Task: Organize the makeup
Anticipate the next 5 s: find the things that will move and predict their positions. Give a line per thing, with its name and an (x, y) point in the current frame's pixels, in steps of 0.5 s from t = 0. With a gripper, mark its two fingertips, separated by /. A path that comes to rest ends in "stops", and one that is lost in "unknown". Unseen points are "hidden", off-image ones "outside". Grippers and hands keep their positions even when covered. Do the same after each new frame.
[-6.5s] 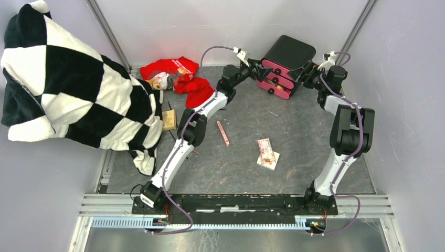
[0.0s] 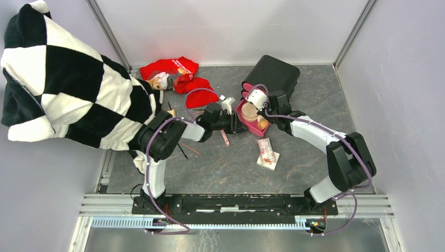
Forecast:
robot's right gripper: (268, 112)/(269, 111) (265, 118)/(271, 109) (263, 123)/(267, 116) (253, 128)/(255, 123) (256, 120)/(262, 110) (260, 114)/(266, 105) (263, 115)/(265, 111) (265, 116)/(266, 113) (265, 116)/(266, 113) (264, 119)/(266, 115) (269, 111)/(272, 105)

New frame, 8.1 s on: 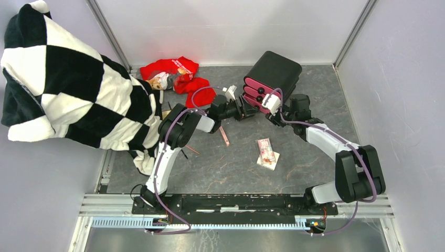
robot's left gripper: (254, 114)/(260, 111) (244, 115)/(249, 112) (235, 106)/(242, 107) (230, 111)/(237, 114) (220, 108)/(231, 116) (228, 102)/(239, 110) (250, 102)/(259, 104) (259, 103)/(266, 102) (264, 101)/(267, 99) (257, 110)/(260, 109) (250, 121)/(253, 119)
robot's right gripper: (269, 119)/(274, 111) (263, 117)/(265, 112) (265, 115)/(267, 111) (267, 111)/(270, 106) (265, 110)/(272, 100) (273, 103)/(286, 92) (285, 102)/(301, 94) (284, 106)/(300, 99) stops

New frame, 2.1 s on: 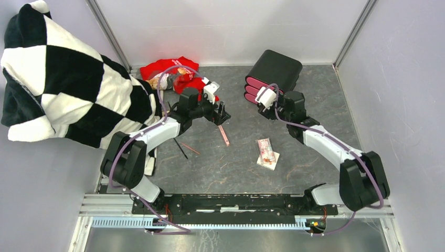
empty pink drawer with black knob: (264, 95) (264, 95) (264, 95) (264, 95) (264, 96) (262, 100) (259, 104) (256, 108) stops
robot's left gripper: (219, 107)/(230, 116) (231, 101)/(242, 108) (252, 103)/(261, 104) (259, 103)/(266, 101) (264, 101)/(267, 100) (256, 113)/(259, 111) (249, 122)/(253, 120) (237, 125)/(247, 128) (215, 127)/(225, 141) (185, 120)/(199, 131) (171, 113)/(186, 123)
robot's right gripper: (265, 109)/(273, 97) (275, 102)/(289, 92) (285, 103)/(301, 95) (284, 106)/(300, 99) (285, 107)/(300, 99) (284, 107)/(299, 99) (283, 109)/(297, 100) (281, 110)/(295, 100) (276, 116)/(287, 105) (268, 122)/(277, 109) (268, 122)/(277, 109)

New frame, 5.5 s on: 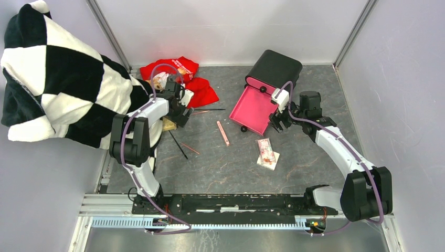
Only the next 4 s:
gold makeup box: (169, 121) (178, 128) (180, 128) (181, 128) (182, 127) (188, 119) (209, 111) (244, 105) (248, 108)
long black makeup brush: (178, 144) (184, 154) stops
robot's left gripper: (169, 117)/(183, 125) (180, 124)/(192, 133) (170, 119)/(187, 127) (169, 125)/(186, 130) (175, 128)/(191, 131) (175, 126)/(187, 128) (202, 110)/(211, 116) (239, 101)/(249, 108) (239, 107)/(250, 115)
robot's right gripper: (268, 123)/(277, 110) (268, 123)/(277, 110) (268, 123)/(277, 110) (268, 123)/(277, 110) (268, 123)/(277, 110) (268, 123)/(277, 110) (268, 123)/(278, 110) (281, 111)/(295, 101) (281, 110)/(295, 100)

